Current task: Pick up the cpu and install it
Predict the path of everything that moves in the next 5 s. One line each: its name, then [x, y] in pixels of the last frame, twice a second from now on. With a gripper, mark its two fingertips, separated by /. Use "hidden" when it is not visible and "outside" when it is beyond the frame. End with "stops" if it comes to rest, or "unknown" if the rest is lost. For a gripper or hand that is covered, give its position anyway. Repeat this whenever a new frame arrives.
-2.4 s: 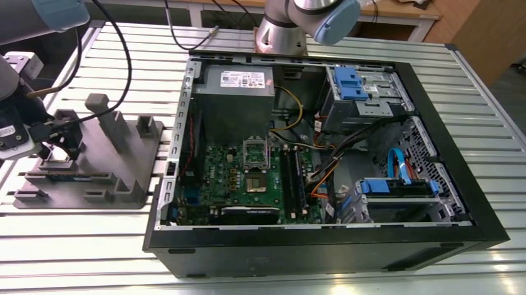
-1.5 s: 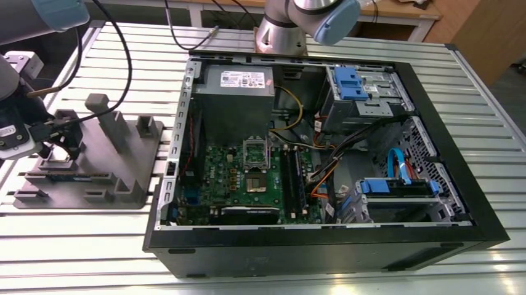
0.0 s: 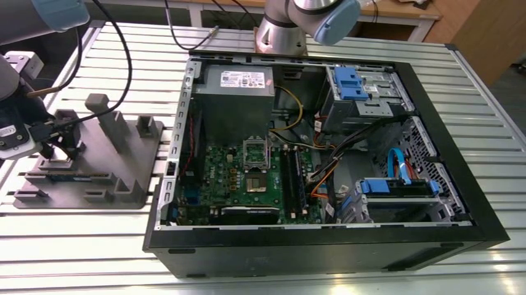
silver square CPU chip: [60, 153] [60, 153] [60, 153] [60, 152] [59, 151] [58, 150] [57, 150] [54, 147] [52, 145] [50, 143] [49, 141]
gripper: [77, 167]/[55, 167] [77, 167]/[55, 167] [76, 167]/[56, 167] [76, 167]/[56, 167] [75, 165]/[54, 166] [74, 165]/[54, 165] [74, 164]/[53, 164] [71, 162]/[51, 162] [69, 159]/[48, 160] [67, 157]/[46, 157] [65, 154]/[43, 155]

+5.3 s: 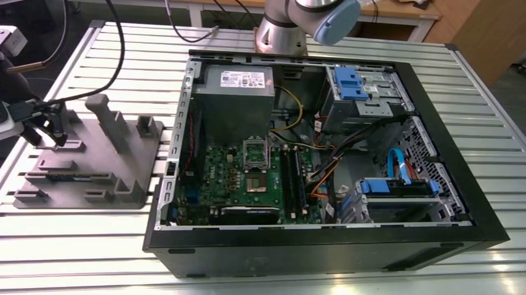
silver square CPU chip: [48, 140] [47, 140] [47, 139] [46, 139] [46, 138] [46, 138] [44, 136] [41, 133] [36, 129] [32, 124] [26, 119]
gripper: [65, 154]/[43, 154] [64, 154]/[42, 154] [64, 153]/[42, 154] [63, 152]/[41, 153] [63, 152]/[41, 153] [63, 152]/[41, 153] [62, 151]/[40, 151] [58, 147]/[36, 147] [54, 142]/[31, 143] [49, 137]/[25, 137] [44, 131]/[20, 132]

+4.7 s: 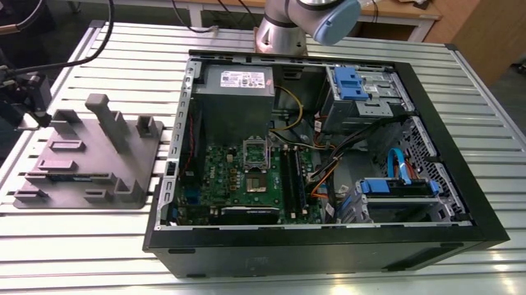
silver square CPU chip: [30, 122] [24, 116] [18, 110] [13, 105] [8, 100] [5, 96] [1, 92] [0, 91] [0, 90] [1, 90] [4, 90]
gripper: [47, 135]/[23, 135] [43, 129]/[18, 130] [37, 124]/[12, 124] [32, 118]/[7, 118] [28, 114]/[2, 114] [25, 109]/outside [21, 106]/outside [19, 103]/outside [19, 103]/outside [20, 103]/outside [24, 103]/outside

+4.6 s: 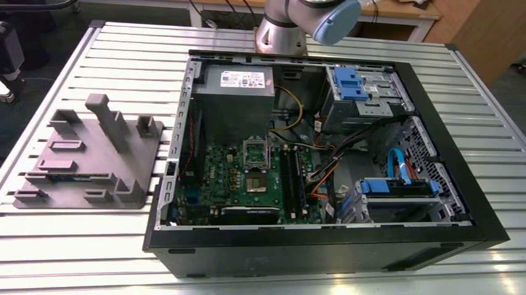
silver square CPU chip: [1, 90] [5, 90] [10, 89] [18, 89] [28, 89] [36, 89] [42, 89] stops
gripper: [20, 103]/outside [25, 103]/outside [32, 103]/[4, 103] [39, 103]/[12, 103] [47, 103]/[20, 103] [55, 103]/[28, 103] [61, 103]/[34, 103] [62, 103]/[35, 103] [62, 103]/[35, 103] [60, 99]/[32, 99] [59, 98]/[31, 98]

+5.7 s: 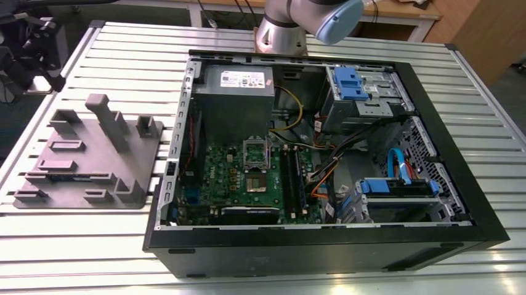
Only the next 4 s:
silver square CPU chip: [41, 84] [46, 85] [51, 85] [56, 85] [62, 85] [66, 85] [69, 85] stops
gripper: [59, 98]/[32, 98] [63, 98]/[36, 98] [68, 98]/[41, 98] [74, 98]/[47, 98] [80, 98]/[52, 98] [84, 98]/[57, 98] [88, 98]/[61, 98] stops

